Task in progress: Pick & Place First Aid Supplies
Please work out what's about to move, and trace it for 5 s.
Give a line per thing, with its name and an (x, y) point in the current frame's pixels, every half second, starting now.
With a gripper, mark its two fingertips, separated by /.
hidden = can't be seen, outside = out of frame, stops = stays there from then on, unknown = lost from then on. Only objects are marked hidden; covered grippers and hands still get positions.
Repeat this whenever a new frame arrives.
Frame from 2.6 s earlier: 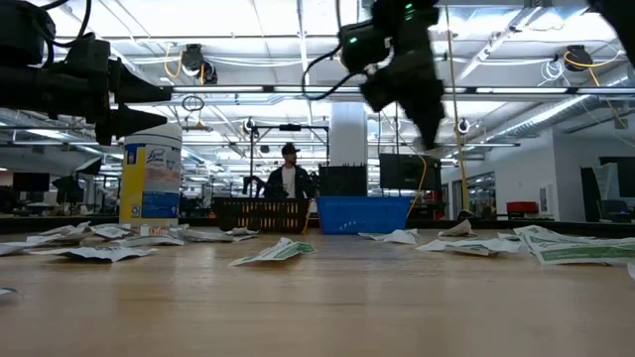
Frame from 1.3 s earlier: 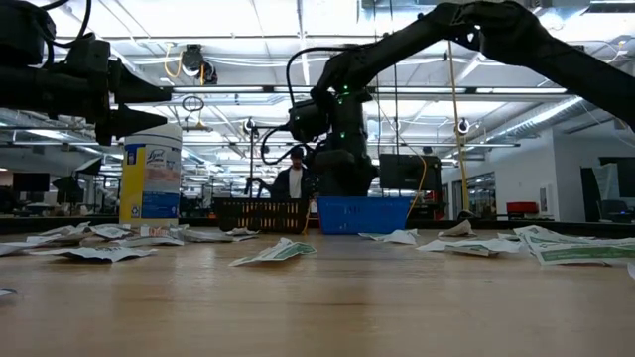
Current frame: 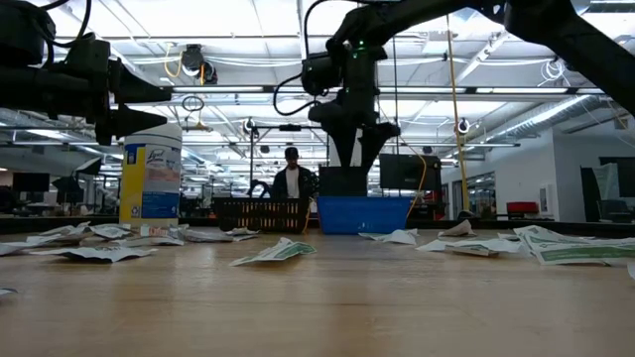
robot's right gripper: (356, 166)/(373, 167) (361, 162)/(383, 162) (442, 147)/(468, 147) (621, 136)/outside outside outside outside outside outside outside (549, 129)/(549, 129)

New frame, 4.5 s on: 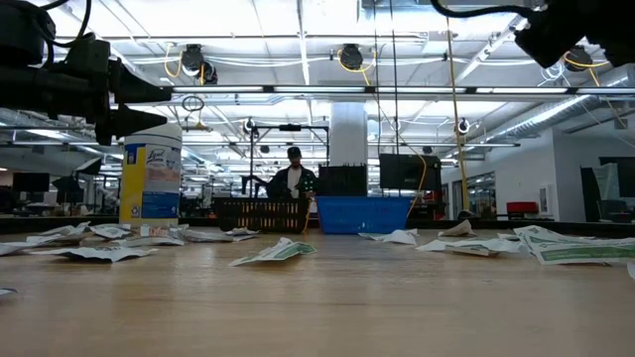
square white packet: hidden hidden (462, 162) (416, 169) (380, 171) hidden hidden hidden hidden hidden hidden
robot's right gripper: outside (549, 129)/(549, 129) (464, 164)/(464, 164) (418, 165)/(418, 165) (383, 187)/(383, 187) (375, 196)/(382, 197) (371, 174)/(383, 177) (404, 167)/(414, 170) (454, 169)/(460, 171) (464, 197)/(466, 198) (464, 224)/(464, 223)

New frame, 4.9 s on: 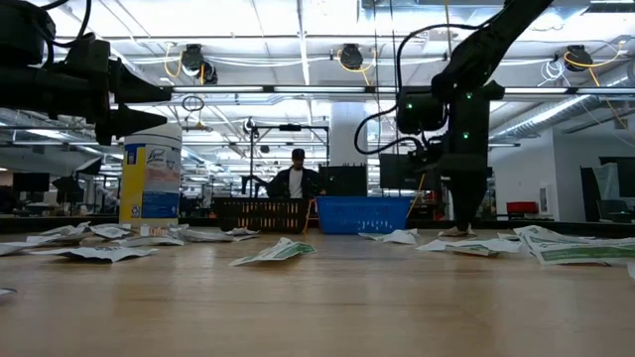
crumpled beige packet: (457, 231) (457, 231) (455, 196) (449, 178) (418, 174) (376, 171) hidden hidden hidden hidden hidden
robot's right gripper: (462, 219)/(463, 219) (463, 224)/(463, 224) (464, 189)/(464, 189) (458, 170)/(458, 170) (430, 168)/(430, 168) (388, 167)/(388, 167) (376, 198)/(376, 198) (366, 206)/(373, 206) (360, 204)/(377, 204) (358, 187)/(374, 188) (385, 180)/(395, 183)

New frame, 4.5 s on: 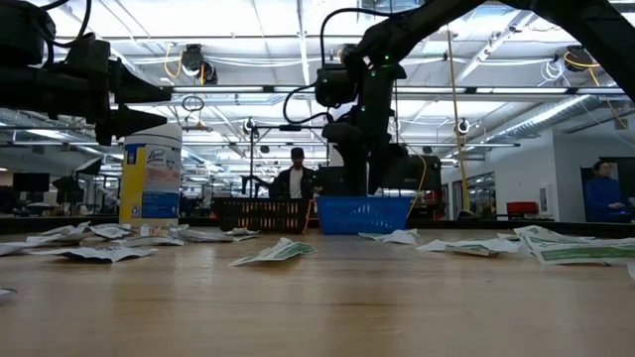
small green and white packet: (516, 237) (516, 237) (516, 237) (516, 237) (517, 238) (518, 235) (514, 212) (484, 167) (412, 165) (368, 184) hidden
robot's right gripper: (358, 187)/(374, 188) (385, 180)/(395, 183) (472, 177)/(472, 181) (520, 194)/(512, 196) (515, 226)/(508, 223) (509, 229)/(508, 229) (508, 204)/(508, 204) (482, 163)/(482, 163) (416, 163)/(416, 163) (371, 177)/(371, 177) (356, 204)/(356, 204)

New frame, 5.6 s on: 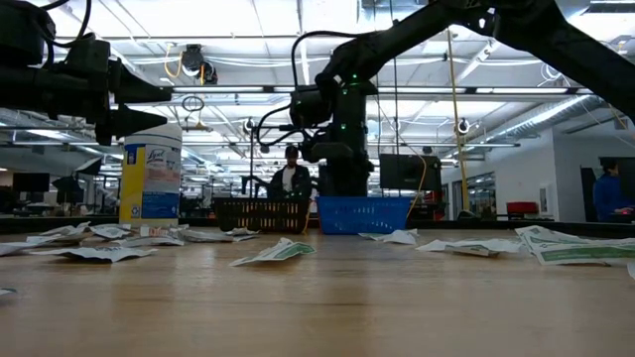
blue and white packet: (570, 241) (570, 241) (570, 241) (570, 241) (570, 241) (570, 241) (573, 240) (571, 240) (568, 220) (565, 181) (522, 153)
robot's right gripper: (351, 205)/(357, 204) (365, 190)/(371, 191) (424, 183)/(424, 184) (524, 189)/(515, 191) (546, 190)/(534, 194) (563, 221)/(544, 221) (558, 228)/(555, 228) (548, 228)/(548, 228) (549, 194)/(549, 194) (548, 156)/(548, 156) (509, 137)/(509, 137)

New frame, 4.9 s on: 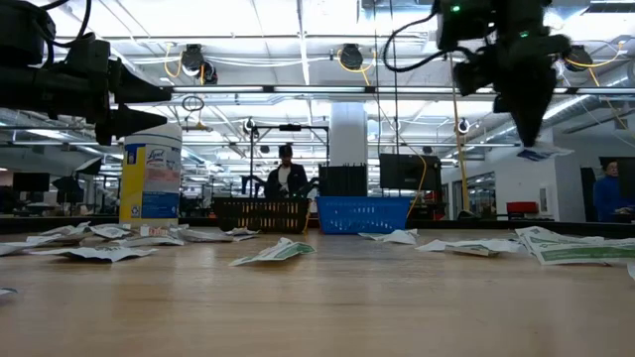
blue and white packet: (543, 152) (439, 160) (377, 163) (352, 188) hidden hidden hidden hidden hidden hidden hidden
robot's right gripper: (526, 136)/(526, 136) (443, 144)/(443, 144) (382, 153)/(382, 153) (356, 176)/(356, 176) (351, 186)/(353, 186) (350, 173)/(366, 176) (374, 165)/(394, 166) (440, 155)/(463, 158) (504, 155)/(532, 158) (526, 190)/(553, 191) (538, 228)/(563, 228)

